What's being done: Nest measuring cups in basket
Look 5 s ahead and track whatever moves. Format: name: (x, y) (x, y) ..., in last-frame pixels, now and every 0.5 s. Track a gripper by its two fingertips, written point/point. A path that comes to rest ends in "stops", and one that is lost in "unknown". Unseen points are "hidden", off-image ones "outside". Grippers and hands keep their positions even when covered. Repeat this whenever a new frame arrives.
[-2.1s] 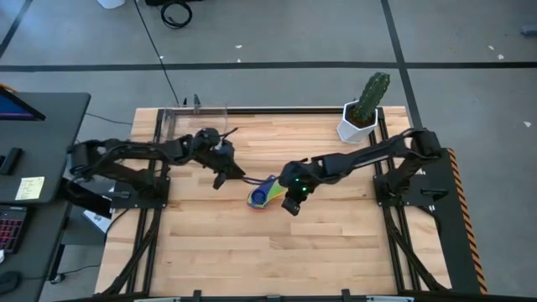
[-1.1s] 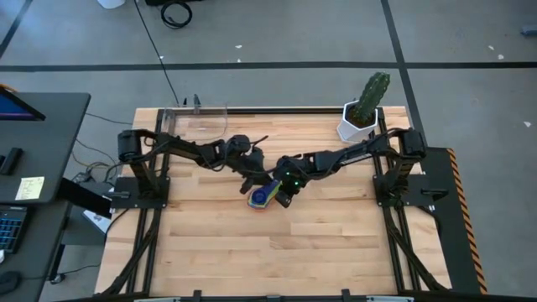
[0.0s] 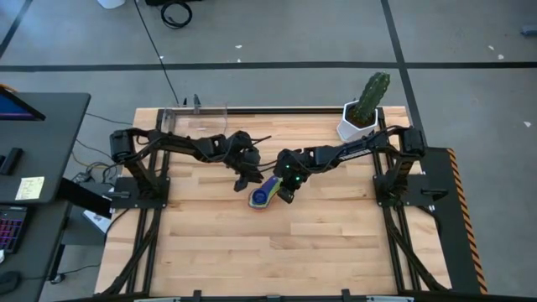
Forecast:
robot's left gripper: (263, 179)/(262, 183) (263, 182)/(262, 185) (266, 185)/(266, 189) (266, 175)/(266, 179) (250, 170)/(249, 174) (235, 191)/(234, 195) (234, 198)/(234, 202) (234, 197)/(234, 201) (234, 197)/(234, 201) (237, 197)/(237, 200) (242, 193)/(241, 197)
robot's right gripper: (278, 196)/(278, 196) (278, 194)/(278, 194) (278, 194)/(278, 194) (278, 192)/(278, 192) (283, 184)/(283, 184) (284, 193)/(284, 192) stops

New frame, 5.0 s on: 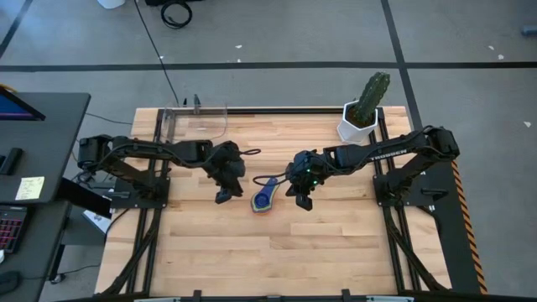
robot's left gripper: (242, 193)/(241, 197) (243, 189)/(243, 193) (250, 186)/(247, 192) (254, 185)/(252, 192) (259, 185)/(256, 193) (260, 185)/(258, 192) (260, 188)/(259, 196) (263, 190)/(261, 199) (263, 192)/(261, 200) stops
robot's right gripper: (286, 196)/(286, 196) (286, 196)/(286, 196) (282, 195)/(282, 195) (272, 192)/(272, 191) (268, 190)/(268, 189) stops

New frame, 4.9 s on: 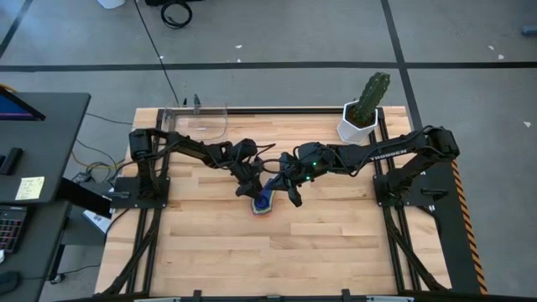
robot's left gripper: (264, 195)/(262, 201) (263, 196)/(262, 200) (263, 196)/(263, 199) (264, 196)/(263, 198) (265, 195)/(265, 197) (265, 195)/(265, 197) (266, 196)/(265, 198) (265, 197)/(265, 199) (266, 196)/(265, 200) (269, 190)/(268, 196) (265, 177)/(265, 180)

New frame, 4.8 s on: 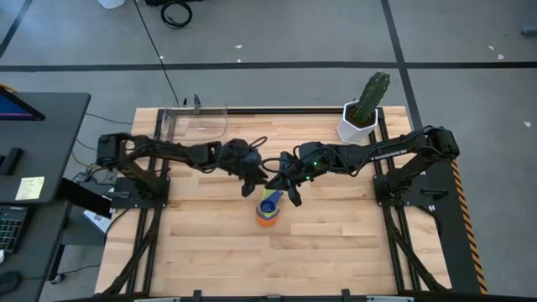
robot's left gripper: (269, 179)/(269, 184) (262, 180)/(263, 180) (257, 194)/(258, 195) (256, 196)/(257, 196) (257, 195)/(257, 195) (252, 203)/(252, 204) (249, 207)/(249, 207) (247, 213)/(247, 213) (248, 217)/(248, 217) (249, 220)/(249, 220) (249, 213)/(249, 214)
robot's right gripper: (265, 188)/(265, 187) (265, 188)/(265, 187) (265, 188)/(265, 187) (264, 186)/(264, 186) (264, 187)/(264, 186) (273, 199)/(273, 199) (269, 215)/(268, 209) (268, 217)/(267, 211) (269, 218)/(268, 212) (268, 219)/(267, 213) (274, 215)/(273, 209)

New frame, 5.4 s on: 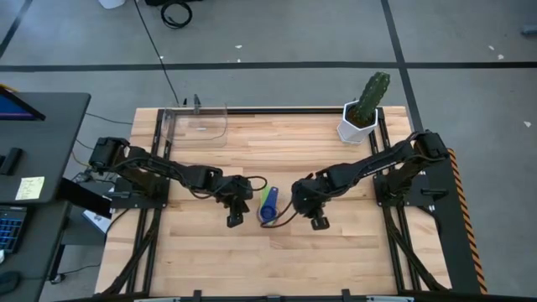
stack of colorful measuring cups: (268, 207) (268, 207) (268, 207) (270, 209) (272, 212) (274, 214) (274, 217) stops
robot's left gripper: (248, 212)/(248, 212) (247, 215)/(247, 215) (248, 212)/(248, 212) (253, 197)/(253, 198) (260, 210)/(260, 210) (266, 211)/(266, 212) (270, 208)/(270, 208) (262, 211)/(263, 211) (259, 216)/(260, 216) (263, 217)/(263, 218) (263, 219)/(263, 219)
robot's right gripper: (304, 218)/(302, 212) (304, 215)/(302, 209) (299, 213)/(298, 207) (286, 211)/(286, 205) (276, 205)/(276, 200) (274, 202)/(273, 197) (273, 203)/(273, 198) (275, 202)/(275, 197) (288, 216)/(289, 212) (292, 236)/(293, 233) (280, 245)/(281, 241)

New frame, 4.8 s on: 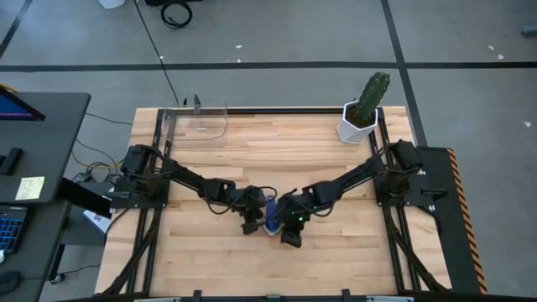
robot's left gripper: (263, 218)/(263, 218) (262, 222)/(262, 222) (262, 228)/(262, 229) (259, 229)/(259, 229) (253, 228)/(253, 228) (249, 228)/(249, 229) (247, 229)/(247, 229) (231, 224)/(231, 224) (236, 212)/(236, 212) (238, 212)/(238, 212) (249, 219)/(249, 219)
robot's right gripper: (283, 243)/(283, 239) (281, 243)/(281, 240) (283, 233)/(283, 232) (289, 235)/(289, 234) (306, 218)/(306, 217) (324, 207)/(324, 207) (318, 208)/(318, 207) (298, 210)/(297, 208) (276, 207)/(275, 206) (268, 203)/(268, 202) (268, 203)/(267, 201)

